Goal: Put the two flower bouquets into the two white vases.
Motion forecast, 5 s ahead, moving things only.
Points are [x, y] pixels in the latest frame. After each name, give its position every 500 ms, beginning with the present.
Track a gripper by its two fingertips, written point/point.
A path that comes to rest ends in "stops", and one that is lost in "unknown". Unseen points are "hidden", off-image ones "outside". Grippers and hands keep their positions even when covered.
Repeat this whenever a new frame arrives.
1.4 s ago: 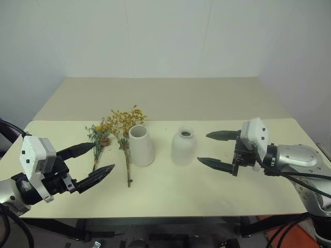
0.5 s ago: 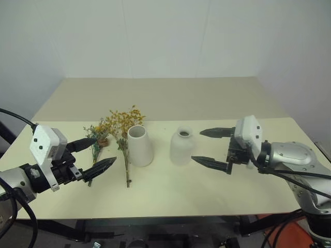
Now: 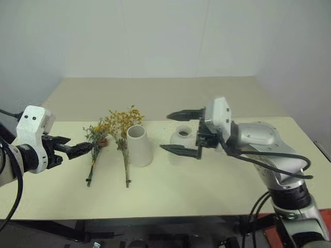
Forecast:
green bouquet with pine cone: [97, 146] [97, 146] [97, 146] [97, 146] [96, 143] [82, 95] [106, 39] [154, 30] [181, 42] [194, 52] [198, 59]
left gripper: [71, 139]/[94, 145] [77, 144]/[96, 153] [83, 150]/[99, 160] [91, 151]/[102, 160] [95, 152]/[101, 155] [87, 120]/[91, 121] [114, 72]/[118, 74] [159, 64]/[163, 66] [183, 80]/[186, 82] [190, 94]/[193, 95] [194, 100]/[197, 101]
right gripper: [167, 117]/[159, 146] [159, 113]/[151, 143] [151, 110]/[143, 141] [149, 108]/[141, 139] [150, 108]/[142, 139] [153, 109]/[145, 139] [158, 109]/[149, 140] [167, 111]/[157, 140] [182, 114]/[170, 140] [192, 119]/[179, 142] [199, 121]/[185, 140]

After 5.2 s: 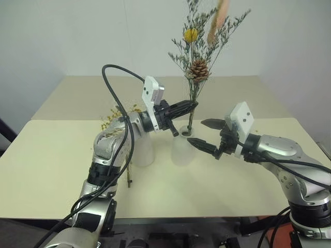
green bouquet with pine cone: [200, 62] [196, 82] [192, 102] [189, 110] stops
tapered white vase: [141, 146] [141, 146] [141, 146] [139, 146] [133, 147] [129, 147] [136, 147] [141, 148] stops
left gripper: [195, 101]/[199, 103] [188, 105]/[199, 112] [181, 109]/[199, 120] [161, 116]/[179, 129] [135, 121]/[153, 131] [116, 125]/[135, 131] [132, 126]/[149, 133] [142, 129]/[159, 135] [129, 120]/[148, 128] [103, 106]/[124, 117] [108, 139]/[124, 149]
right gripper: [200, 122]/[187, 139] [200, 123]/[186, 140] [200, 123]/[186, 140] [198, 128]/[186, 148] [193, 136]/[184, 159] [189, 141]/[183, 167] [190, 139]/[183, 165] [191, 139]/[184, 164] [190, 139]/[182, 164] [186, 139]/[179, 165] [181, 143]/[176, 170]

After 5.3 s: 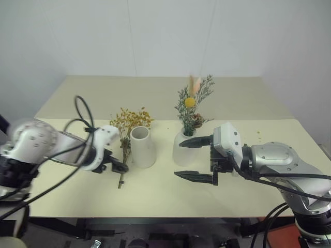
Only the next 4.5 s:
yellow flower bouquet: [127, 139] [127, 139] [123, 138] [98, 79] [118, 33] [131, 41] [132, 62] [140, 101] [136, 109] [138, 109]
left gripper: [117, 160]/[129, 169] [120, 164]/[127, 169] [111, 166]/[114, 169] [98, 120]/[102, 122] [125, 84]/[129, 86] [139, 92]/[143, 94] [138, 108]/[143, 111] [136, 115]/[145, 121] [116, 123]/[133, 134] [114, 144]/[127, 165]
right gripper: [178, 145]/[174, 173] [179, 145]/[173, 173] [179, 146]/[173, 174] [179, 145]/[174, 173] [178, 136]/[169, 161] [173, 134]/[161, 158] [173, 135]/[161, 159] [173, 137]/[161, 161] [172, 139]/[160, 164] [190, 139]/[179, 162]

